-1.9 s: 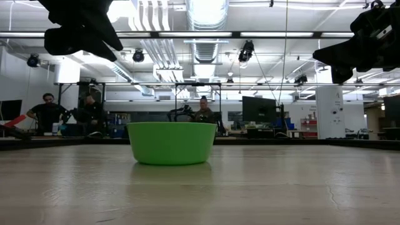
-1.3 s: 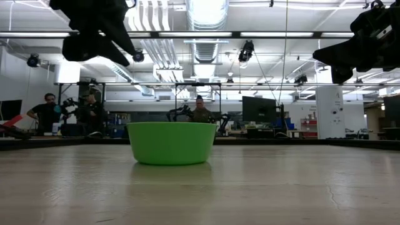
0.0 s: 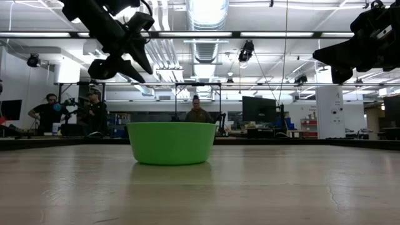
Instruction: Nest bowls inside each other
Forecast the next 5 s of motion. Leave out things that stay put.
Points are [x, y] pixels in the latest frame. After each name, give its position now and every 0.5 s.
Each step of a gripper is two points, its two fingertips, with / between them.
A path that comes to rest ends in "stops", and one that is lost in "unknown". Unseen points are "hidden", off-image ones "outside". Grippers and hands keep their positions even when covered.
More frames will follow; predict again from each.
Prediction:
left gripper: [144, 83]/[152, 74] [158, 99]/[166, 91] [163, 112]/[172, 106] [158, 119]/[169, 115] [159, 124]/[172, 122] [161, 129]/[174, 127] [163, 133]/[174, 130] [166, 133]/[172, 131] [168, 127]/[170, 126] [169, 115]/[171, 113] [168, 97]/[171, 96]

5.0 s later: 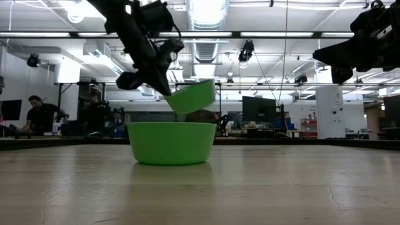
green bowl: [191, 97] [176, 86] [152, 83] [126, 78] [93, 78] [57, 69] [29, 50] [0, 31] hidden hidden hidden
left gripper: [168, 97]/[171, 96] [151, 86]/[154, 84] [125, 83]/[128, 81] [99, 77]/[102, 76] [68, 74]/[72, 72] [29, 62]/[34, 60] outside outside outside outside outside

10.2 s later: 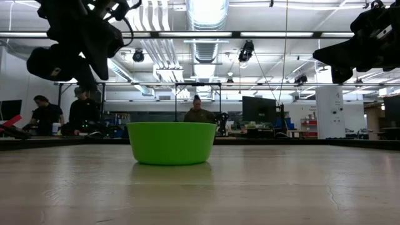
green bowl: [171, 143] [171, 143] [171, 143] [171, 143] [171, 143] [171, 143] [170, 137] [165, 123] [162, 90] [147, 58] [120, 39]
left gripper: [96, 91]/[106, 80] [112, 101]/[124, 89] [118, 117]/[132, 106] [125, 131]/[139, 121] [129, 138]/[141, 129] [130, 140]/[141, 133] [129, 139]/[137, 133] [126, 134]/[132, 129] [126, 102]/[131, 97] [114, 69]/[120, 63] [86, 49]/[92, 43]

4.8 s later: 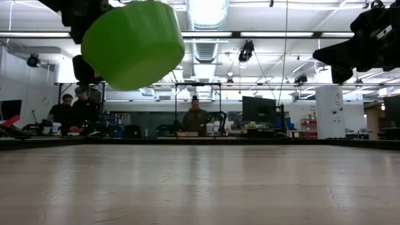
green bowl: [133, 44] [100, 30] [66, 16] [36, 13] [14, 17] [5, 17] [0, 13] [0, 15] hidden hidden hidden
left gripper: [100, 55]/[106, 49] [66, 40]/[72, 34] [32, 25]/[37, 19] outside outside outside outside outside outside outside outside

